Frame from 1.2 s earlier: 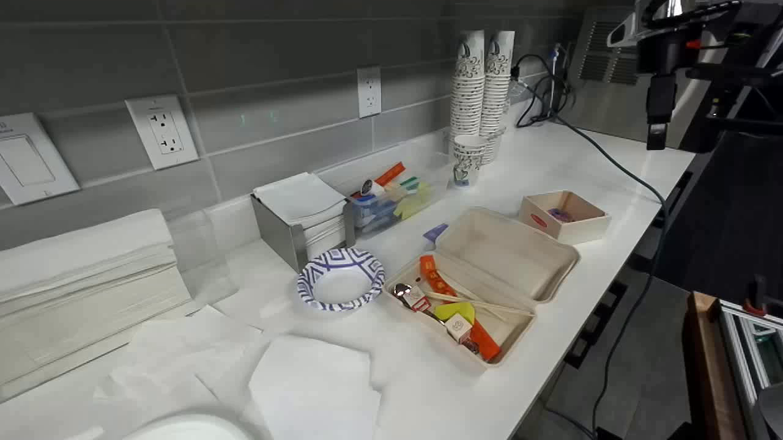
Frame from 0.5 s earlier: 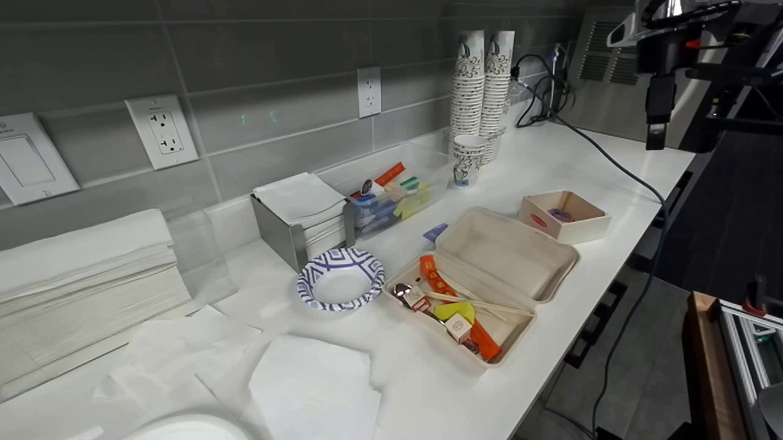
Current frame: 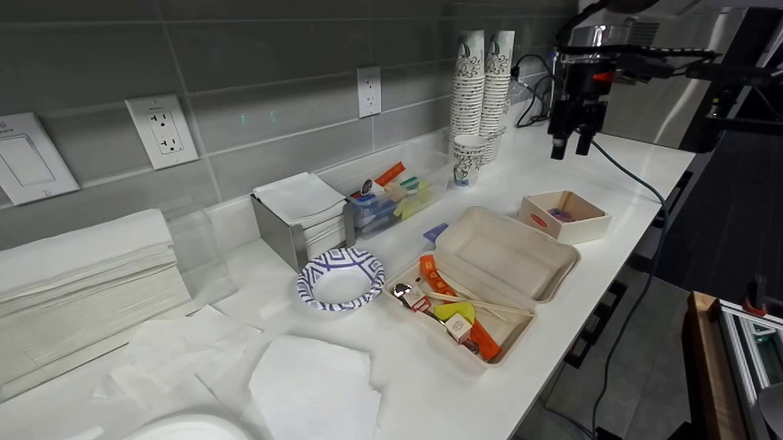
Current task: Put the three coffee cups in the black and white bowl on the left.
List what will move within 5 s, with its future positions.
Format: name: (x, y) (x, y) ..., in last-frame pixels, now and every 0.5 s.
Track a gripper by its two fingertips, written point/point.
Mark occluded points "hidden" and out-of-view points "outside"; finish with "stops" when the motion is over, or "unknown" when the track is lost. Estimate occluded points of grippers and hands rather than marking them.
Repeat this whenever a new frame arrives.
stack of three patterned paper cups: (467, 161) (467, 161) (467, 161) (467, 161) (466, 163) (471, 150) (508, 141) (531, 137) (498, 160) (441, 190) (378, 218)
gripper: (583, 155)/(560, 160) (540, 151)/(508, 151) (513, 144)/(480, 137) (502, 156)/(472, 146) (488, 163)/(473, 157) (486, 150)/(484, 149) (530, 136)/(528, 135) (555, 128)/(553, 127) (520, 143)/(518, 142) (448, 184)/(445, 185) (393, 203)/(390, 203)

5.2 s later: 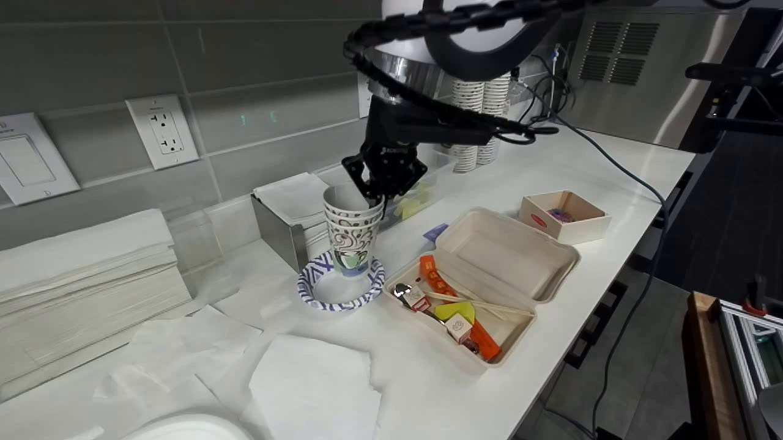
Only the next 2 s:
stack of three patterned paper cups: (352, 230) (344, 238) (337, 246) (331, 253) (332, 253)
gripper: (378, 216)/(375, 217) (363, 238)/(360, 238) (373, 241)/(355, 243) (434, 193)/(394, 202) (519, 153)/(501, 164)

